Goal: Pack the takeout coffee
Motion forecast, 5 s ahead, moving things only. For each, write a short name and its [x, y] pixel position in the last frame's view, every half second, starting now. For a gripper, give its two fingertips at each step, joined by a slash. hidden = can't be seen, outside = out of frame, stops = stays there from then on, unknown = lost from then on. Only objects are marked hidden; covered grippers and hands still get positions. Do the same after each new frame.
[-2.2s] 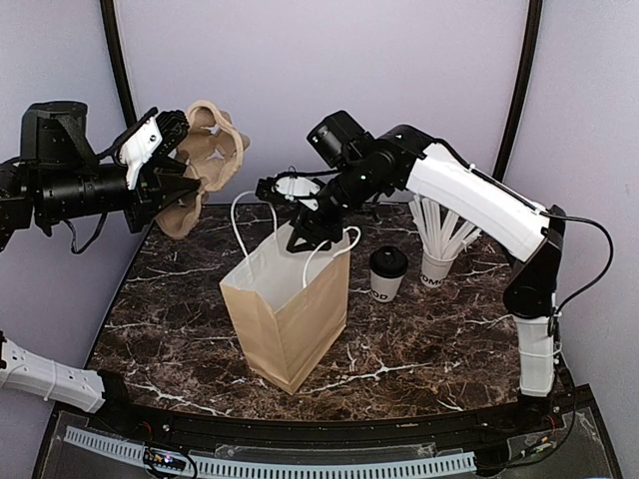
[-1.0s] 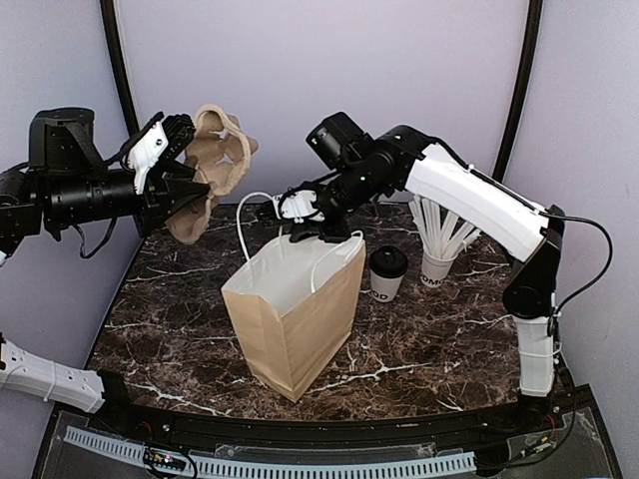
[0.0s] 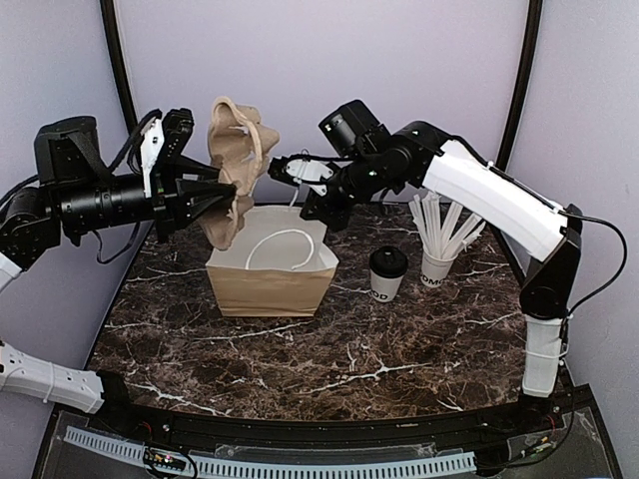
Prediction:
brown paper bag with white handles: [272, 264] [278, 276] [283, 279] [283, 284] [283, 281] [285, 281] [279, 279] [275, 279] [272, 279] stops
brown pulp cup carrier: [236, 171] [284, 193] [290, 205] [290, 226] [284, 244] [293, 258] [290, 276] [285, 284] hidden hidden hidden
robot's left gripper: [229, 177]/[233, 189] [274, 198]/[277, 212] [282, 208]/[285, 220] [285, 228]/[287, 238] [264, 245]/[266, 258] [281, 264]/[282, 274] [275, 276]/[277, 285] [270, 284]/[273, 294] [272, 291]/[274, 301] [275, 278]/[278, 288] [275, 276]/[278, 286]
robot's right gripper: [304, 216]/[304, 216] [306, 217]/[306, 216] [309, 219]/[310, 219] [314, 222]/[314, 222] [316, 220]/[316, 220] [313, 224]/[313, 223] [316, 223]/[316, 223] [313, 229]/[313, 229] [310, 232]/[314, 222] [340, 207]/[342, 184] [301, 269]/[304, 245]

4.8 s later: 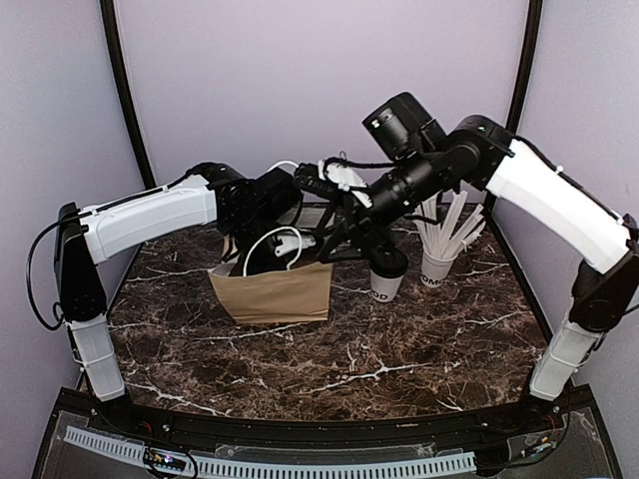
brown paper bag with white handles: [273, 274] [273, 274] [282, 293] [277, 304] [277, 309] [266, 312] [256, 314] [254, 313] [253, 312] [287, 265] [290, 240]
robot's left gripper: [275, 276]/[279, 285] [274, 276]/[278, 286] [278, 287]/[280, 299] [274, 308]/[276, 321] [281, 322]/[284, 336] [274, 299]/[281, 327] [265, 258]/[277, 291] [213, 204]/[235, 233] [238, 203]/[254, 215] [264, 174]/[264, 175] [270, 108]/[271, 108]
robot's right gripper: [321, 258]/[320, 233] [278, 260]/[280, 245] [258, 268]/[258, 268] [264, 284]/[264, 283] [266, 288]/[266, 287] [267, 287]/[266, 287] [264, 280]/[264, 279] [264, 276]/[264, 275] [265, 269]/[265, 268] [294, 180]/[294, 179] [293, 147]/[294, 146]

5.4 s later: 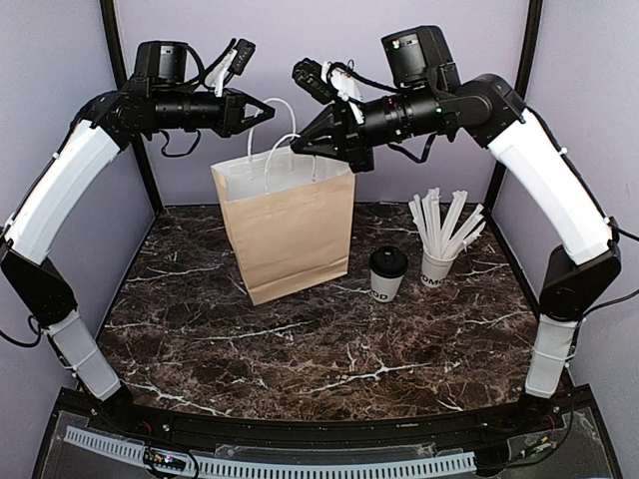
brown paper bag with white handles: [288, 224] [289, 248] [293, 273] [295, 283] [295, 283] [295, 284] [294, 280] [283, 266] [292, 271] [300, 265] [300, 262]
brown pulp cup carrier: hidden hidden hidden hidden hidden hidden hidden [274, 264] [282, 278] [290, 270] hidden
robot's left gripper: [272, 113]/[273, 113] [272, 113]/[273, 114] [274, 120]/[281, 124] [248, 142]/[271, 156] [250, 206]/[266, 219] [260, 218]/[266, 224] [271, 226]/[271, 227] [258, 216]/[258, 217] [276, 237]/[277, 238] [264, 210]/[264, 211] [263, 213]/[263, 214]
robot's right gripper: [293, 147]/[293, 147] [293, 148]/[293, 147] [292, 156]/[294, 142] [315, 172]/[317, 137] [343, 202]/[347, 174] [349, 203]/[352, 176] [353, 202]/[358, 175] [370, 204]/[381, 182] [380, 215]/[389, 190] [390, 238]/[396, 212] [399, 208]/[390, 175]

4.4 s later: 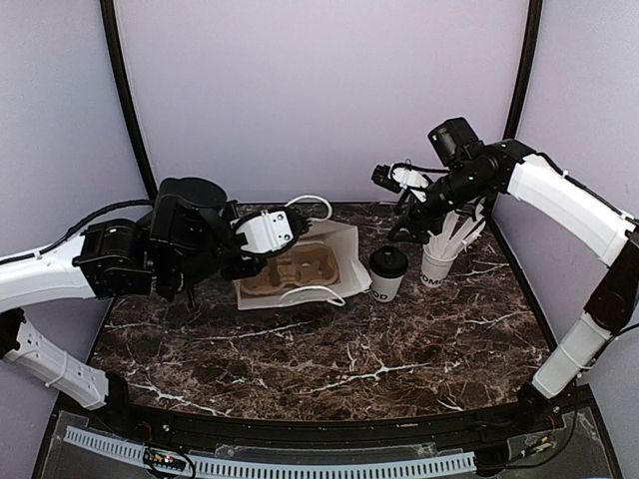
brown paper bag with white handles: [300, 265] [300, 262] [301, 263] [304, 273] [306, 276] [307, 268] [320, 238] [306, 228] [323, 261] stops
robot's left gripper: [268, 223]/[268, 224] [262, 206]/[263, 206] [260, 204]/[261, 204] [257, 207]/[265, 211] [248, 195]/[266, 204] [272, 193]/[274, 194] [269, 136]/[269, 136] [261, 124]/[262, 124] [250, 154]/[274, 164] [275, 186]/[290, 195] [293, 205]/[293, 205]
robot's right gripper: [389, 237]/[397, 212] [394, 208]/[390, 177] [399, 217]/[387, 183] [398, 220]/[386, 186] [350, 248]/[346, 216] [330, 224]/[330, 223] [327, 148]/[327, 147] [317, 149]/[317, 148] [318, 209]/[317, 168] [367, 185]/[369, 145] [376, 205]/[380, 168]

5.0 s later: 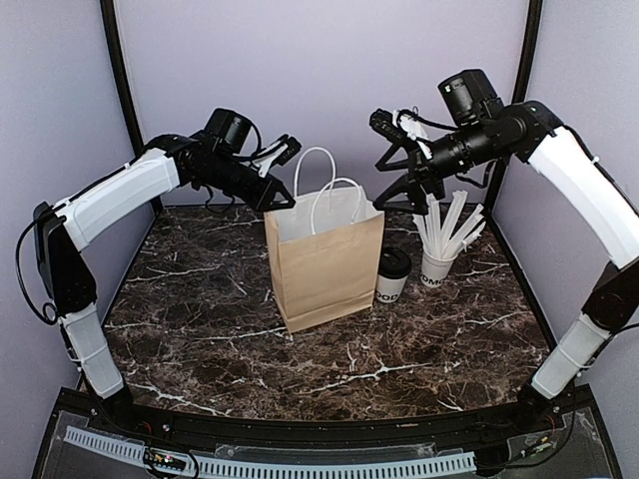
brown paper bag with white handles: [324, 258] [284, 269] [289, 289] [302, 310] [295, 313] [287, 282] [282, 285] [276, 281] [270, 278] [263, 274] [261, 274]
brown pulp cup carrier: hidden [272, 293] [279, 303] [293, 303] [290, 309] [287, 305] [284, 309] hidden hidden hidden hidden
white coffee cup with black lid: [391, 275] [391, 275] [391, 275] [391, 275] [391, 275] [391, 275] [390, 277] [386, 282] [381, 287] [373, 299] [369, 312]
robot's left gripper: [293, 205]/[293, 205] [263, 218]/[263, 219] [255, 260]/[255, 261] [274, 297]/[275, 298] [268, 279]/[268, 280] [243, 239]/[243, 240] [242, 251]/[242, 251] [242, 252]/[243, 252] [239, 248]/[239, 249] [221, 236]/[222, 236] [217, 234]/[218, 235]
robot's right gripper: [376, 205]/[380, 168] [384, 233]/[392, 199] [392, 255]/[398, 221] [396, 260]/[403, 226] [395, 259]/[404, 228] [382, 263]/[398, 236] [383, 264]/[402, 239] [385, 266]/[405, 244] [384, 269]/[401, 250] [368, 291]/[378, 269] [366, 312]/[373, 283]

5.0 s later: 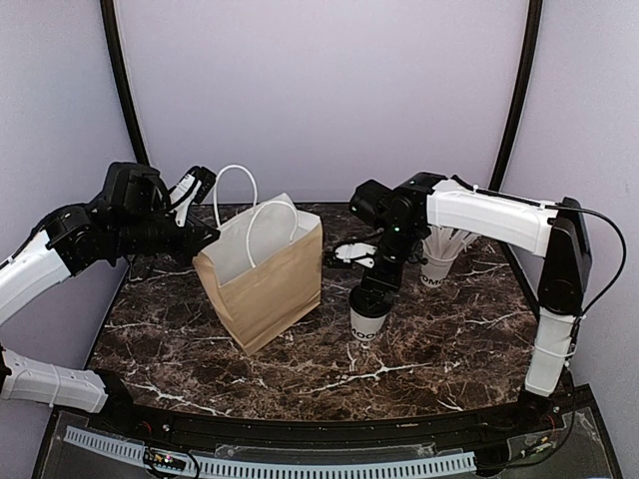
brown paper bag with white handles: [261, 274] [255, 278] [256, 274] [257, 269] [259, 265] [267, 267] [267, 274] [262, 278] [264, 251] [259, 245] [259, 248]
brown pulp cup carrier: hidden hidden hidden hidden hidden [268, 292] [268, 290] [258, 284] [264, 259] [256, 256] [257, 259]
white coffee cup with black lid: [369, 312] [369, 304] [350, 252] [331, 199] [311, 146] [302, 227] [300, 255] hidden hidden hidden hidden
robot's left gripper: [217, 234]/[218, 235] [216, 232]/[228, 240] [216, 225]/[232, 232] [234, 232]/[234, 232] [238, 215]/[239, 216] [247, 211]/[251, 214] [239, 198]/[252, 209] [216, 207]/[235, 222] [199, 190]/[221, 202] [191, 231]/[211, 225] [221, 227]/[235, 222]
robot's right gripper: [366, 312]/[373, 283] [368, 302]/[374, 277] [363, 204]/[372, 174] [361, 135]/[379, 108] [333, 148]/[341, 113] [319, 246]/[312, 205] [311, 263]/[303, 221] [300, 271]/[294, 230] [306, 235]/[305, 196] [291, 237]/[291, 199] [288, 240]/[290, 204]

